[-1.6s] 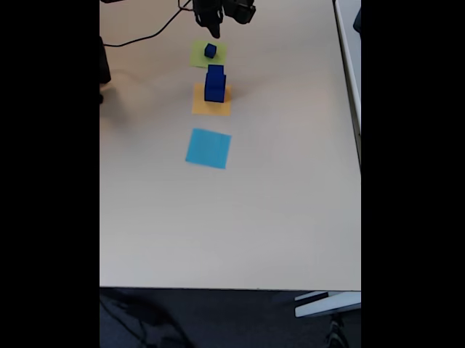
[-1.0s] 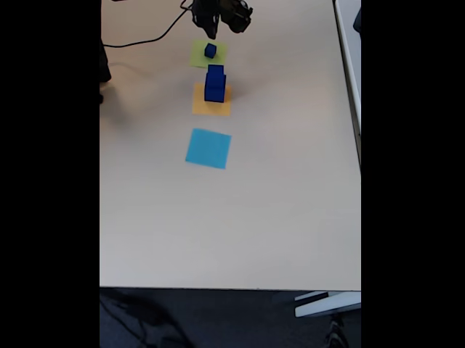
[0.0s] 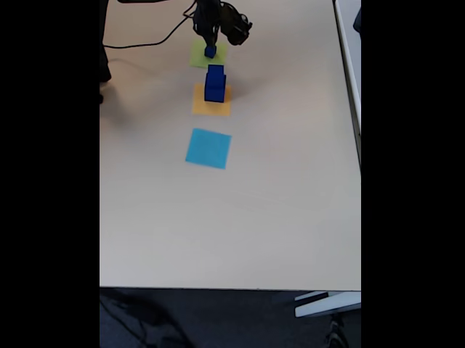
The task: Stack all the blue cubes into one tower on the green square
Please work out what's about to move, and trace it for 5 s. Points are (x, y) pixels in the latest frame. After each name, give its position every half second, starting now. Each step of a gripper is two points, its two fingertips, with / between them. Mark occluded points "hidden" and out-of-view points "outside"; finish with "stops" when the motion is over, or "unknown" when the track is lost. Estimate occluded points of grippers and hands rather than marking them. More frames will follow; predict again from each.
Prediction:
gripper: (216, 44)/(216, 46) (213, 45)/(213, 47) (214, 46)/(213, 48) (214, 47)/(213, 49) (216, 46)/(214, 51) (230, 32)/(229, 40) (243, 29)/(244, 38) (242, 34)/(242, 48) (231, 39)/(230, 70) (229, 53)/(230, 82) (224, 58)/(225, 85)

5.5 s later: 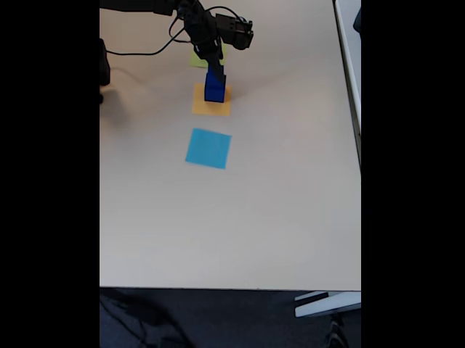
medium blue cube: (216, 75) (216, 75) (215, 72) (216, 72) (225, 82) (219, 107) (213, 131) (211, 138) stops
gripper: (223, 60)/(225, 82) (221, 63)/(223, 83) (219, 68)/(220, 80) (220, 69)/(221, 78) (230, 77)/(231, 86) (227, 112)/(227, 121) (219, 129)/(218, 138) (217, 134)/(215, 143) (216, 134)/(215, 143) stops

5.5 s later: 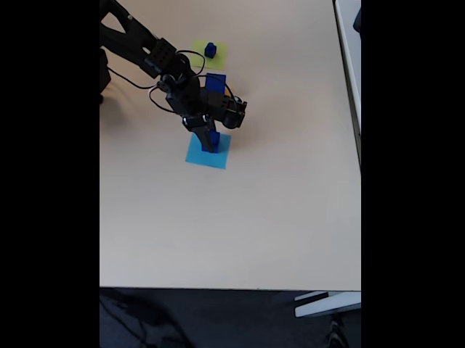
gripper: (217, 135)/(215, 150) (222, 123)/(220, 141) (228, 95)/(228, 113) (225, 38)/(222, 59) (220, 30)/(212, 49) (217, 33)/(208, 50) (218, 37)/(209, 53) (223, 36)/(215, 51) (217, 42)/(210, 57) stops

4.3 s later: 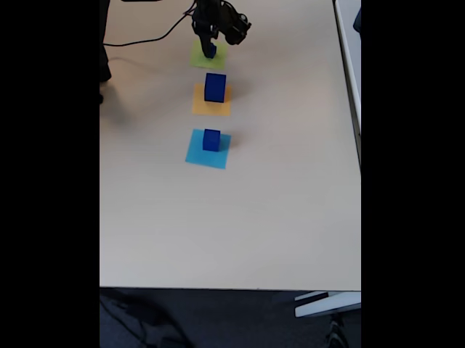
gripper: (217, 42)/(210, 57) (217, 40)/(211, 55) (215, 42)/(209, 56) (215, 42)/(210, 56) (215, 42)/(210, 56) (214, 43)/(209, 57) (214, 44)/(209, 58) (214, 45)/(211, 52) (213, 45)/(213, 47) (212, 46)/(212, 48) (217, 49)/(217, 50)

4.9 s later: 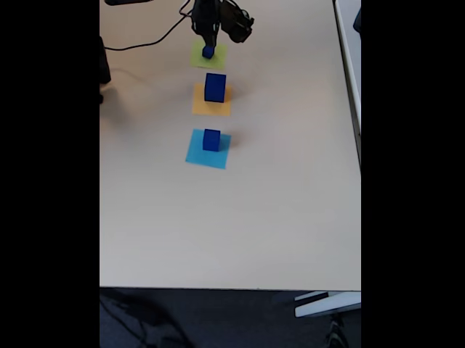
tiny blue cube: (211, 45) (217, 59) (217, 68) (216, 73) (215, 76) (214, 78) stops
gripper: (215, 44)/(215, 46) (223, 59)/(223, 61) (217, 69)/(217, 71) (219, 71)/(219, 73) (219, 74)/(219, 76) (217, 76)/(217, 77) (217, 79)/(217, 80) (217, 79)/(216, 86) (226, 73)/(225, 84) (234, 28)/(230, 44) (226, 33)/(218, 55)

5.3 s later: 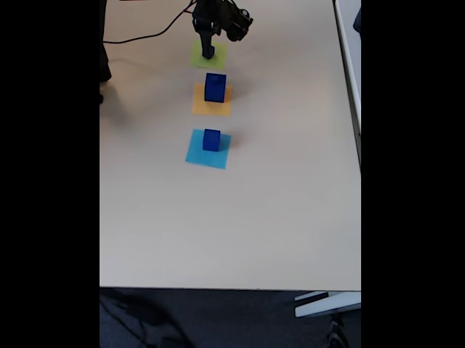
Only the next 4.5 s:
small blue cube: (208, 51) (208, 51) (208, 51) (209, 49) (219, 48) (231, 59) (229, 87) (218, 115) (212, 127) (214, 130)
gripper: (220, 38)/(211, 59) (215, 46)/(206, 65) (214, 47)/(209, 58) (212, 49)/(210, 53) (222, 46)/(221, 51) (236, 46)/(235, 52) (232, 84)/(232, 90) (218, 114)/(217, 120) (215, 127)/(214, 132) (217, 127)/(216, 132)

